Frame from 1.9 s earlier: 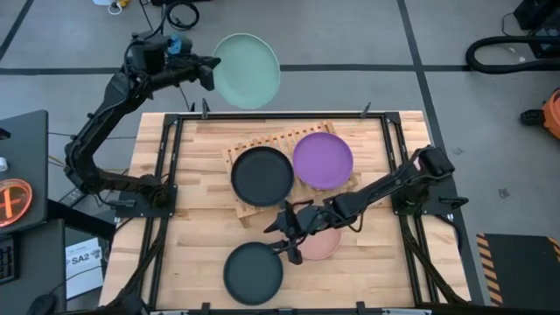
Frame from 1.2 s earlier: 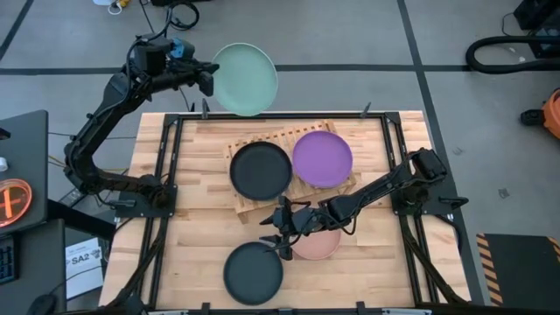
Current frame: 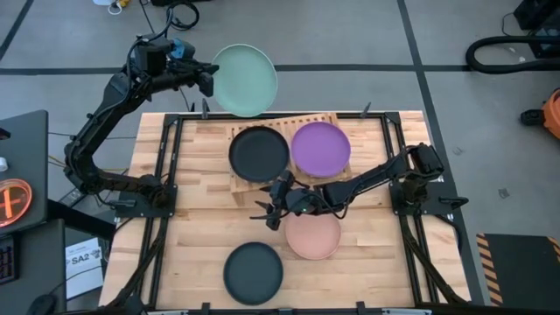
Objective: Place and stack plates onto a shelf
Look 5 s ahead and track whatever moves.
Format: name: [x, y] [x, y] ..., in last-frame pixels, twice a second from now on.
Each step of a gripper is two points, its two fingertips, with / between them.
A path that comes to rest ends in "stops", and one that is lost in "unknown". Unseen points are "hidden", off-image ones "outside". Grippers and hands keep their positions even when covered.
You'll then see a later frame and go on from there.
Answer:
mint green plate: [244, 81] [244, 81] [245, 81] [249, 86] [254, 91] [258, 97] [261, 103] [261, 103] [263, 102] [265, 101] [272, 96]
robot's left gripper: [217, 66]/[218, 66] [217, 66]/[218, 66] [219, 68]/[219, 68] [223, 71]/[223, 71] [226, 75]/[226, 75] [230, 79]/[231, 79] [234, 84]/[234, 84] stops
robot's right gripper: [255, 199]/[260, 187] [253, 197]/[258, 185] [264, 181]/[269, 167] [311, 109]/[324, 101] [298, 106]/[310, 98] [285, 111]/[296, 104] [285, 108]/[296, 101] [287, 106]/[295, 102] [292, 103]/[293, 102] [294, 100]/[295, 100] [301, 92]/[302, 92]

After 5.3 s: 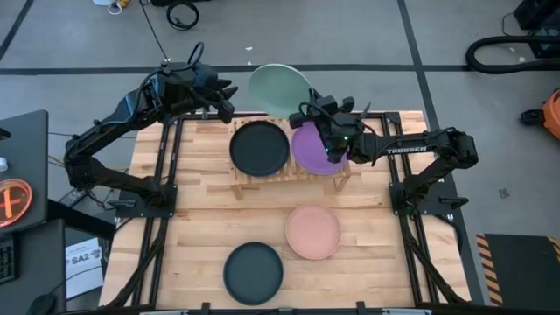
mint green plate: [281, 91] [302, 89] [320, 96] [323, 132] [321, 141] [323, 142] stops
robot's left gripper: [231, 81]/[237, 87] [231, 82]/[237, 88] [231, 83]/[237, 88] [231, 83]/[237, 88] [230, 87]/[235, 92] [229, 89]/[234, 95] [229, 89]/[234, 95] [231, 93]/[236, 98] [232, 144]/[234, 150] [227, 187]/[228, 193] [234, 207]/[233, 214]
robot's right gripper: [311, 89]/[311, 89] [336, 77]/[336, 77] [347, 92]/[347, 92] [347, 122]/[347, 122] [341, 127]/[342, 127] [347, 131]/[348, 131] [347, 131]/[349, 130] [346, 130]/[351, 129] [347, 145]/[353, 144] [346, 176]/[350, 173] [342, 217]/[347, 212]

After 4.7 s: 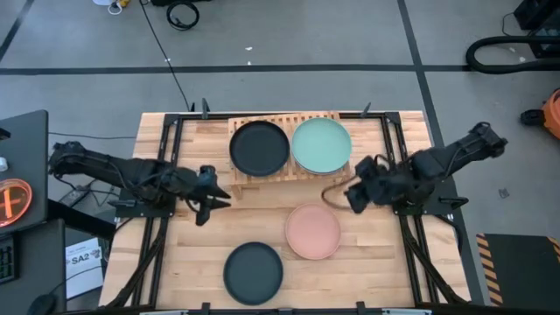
pink plate: [313, 232] [313, 232] [313, 232] [313, 232] [313, 232] [313, 232] [316, 239] [311, 232] [301, 216] [293, 180] [284, 146]
robot's left gripper: [231, 198]/[231, 205] [234, 209]/[233, 216] [234, 209]/[233, 216] [234, 209]/[233, 216] [234, 209]/[233, 216] [234, 209]/[233, 216] [234, 209]/[233, 216] [235, 209]/[233, 216] [239, 205]/[238, 212] [239, 175]/[240, 183] [232, 150]/[235, 158]
robot's right gripper: [345, 194]/[349, 189] [341, 227]/[346, 222] [349, 219]/[354, 214] [342, 220]/[346, 217] [338, 220]/[341, 218] [333, 223]/[336, 221] [334, 223]/[334, 223] [326, 225]/[326, 224] [313, 213]/[313, 213] [320, 159]/[320, 158] [315, 130]/[315, 130]

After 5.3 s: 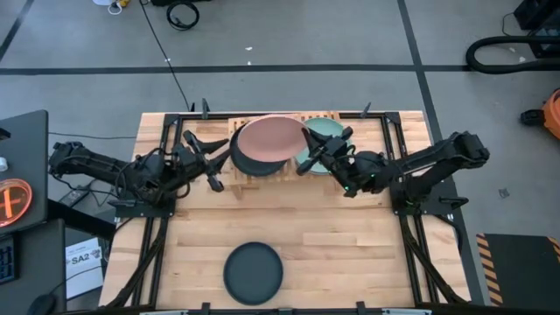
pink plate: [273, 138] [268, 137] [263, 136] [262, 136] [261, 136] [260, 136] [260, 136] [258, 136] [254, 134] [250, 131] [247, 129]
robot's left gripper: [229, 140]/[233, 147] [228, 133]/[232, 139] [226, 125]/[231, 131] [228, 126]/[230, 129] [228, 127]/[229, 127] [228, 126]/[229, 127] [228, 126]/[228, 127] [227, 125]/[228, 126] [224, 122]/[225, 123] [222, 115]/[222, 116] [222, 105]/[223, 105]
robot's right gripper: [303, 127]/[304, 127] [294, 130]/[294, 129] [293, 130]/[294, 130] [292, 131]/[293, 130] [292, 131]/[293, 130] [292, 131]/[294, 130] [289, 133]/[293, 130] [291, 136]/[304, 127] [311, 144]/[327, 135] [332, 151]/[347, 142] [331, 156]/[346, 146]

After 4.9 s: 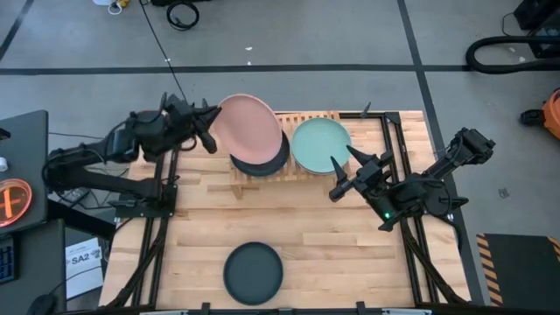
pink plate: [247, 129] [253, 134] [260, 140] [258, 144] stops
robot's left gripper: [220, 106]/[221, 107] [241, 108]/[241, 108] [243, 115]/[243, 115] [241, 119]/[242, 119] [240, 117]/[243, 121] [241, 112]/[245, 117] [230, 128]/[232, 136] [221, 177]/[221, 185] [224, 207]/[223, 215] [221, 222]/[220, 229] [219, 246]/[219, 251]
robot's right gripper: [331, 156]/[346, 146] [331, 156]/[346, 146] [331, 156]/[346, 146] [331, 156]/[345, 146] [331, 156]/[345, 146] [331, 156]/[345, 146] [328, 158]/[342, 147] [310, 183]/[319, 168] [300, 210]/[303, 194] [301, 220]/[301, 205] [300, 220]/[301, 204]

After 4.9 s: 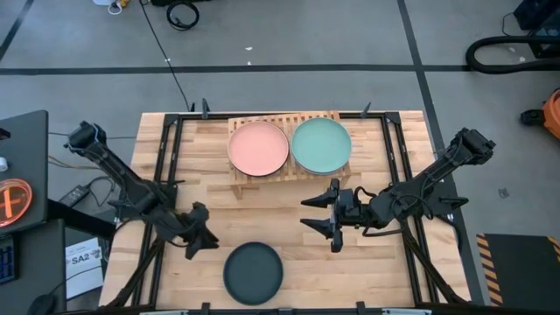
dark teal plate: [253, 274] [253, 274] [253, 274] [253, 274] [253, 274] [253, 272] [248, 274] [247, 276] [255, 265] [264, 250] [263, 250]
robot's left gripper: [218, 242]/[219, 247] [230, 240]/[231, 245] [244, 235]/[245, 242] [246, 236]/[247, 243] [246, 239]/[247, 246] [245, 241]/[246, 248] [245, 244]/[245, 248] [247, 246]/[247, 247] [254, 231]/[254, 232] [256, 223]/[257, 223] [256, 223]/[256, 223]
robot's right gripper: [300, 220]/[301, 204] [300, 221]/[301, 204] [300, 221]/[301, 204] [300, 221]/[301, 205] [300, 221]/[301, 205] [300, 221]/[301, 205] [300, 221]/[301, 205] [300, 221]/[301, 205] [300, 221]/[301, 206] [302, 235]/[305, 226] [287, 243]/[292, 236]

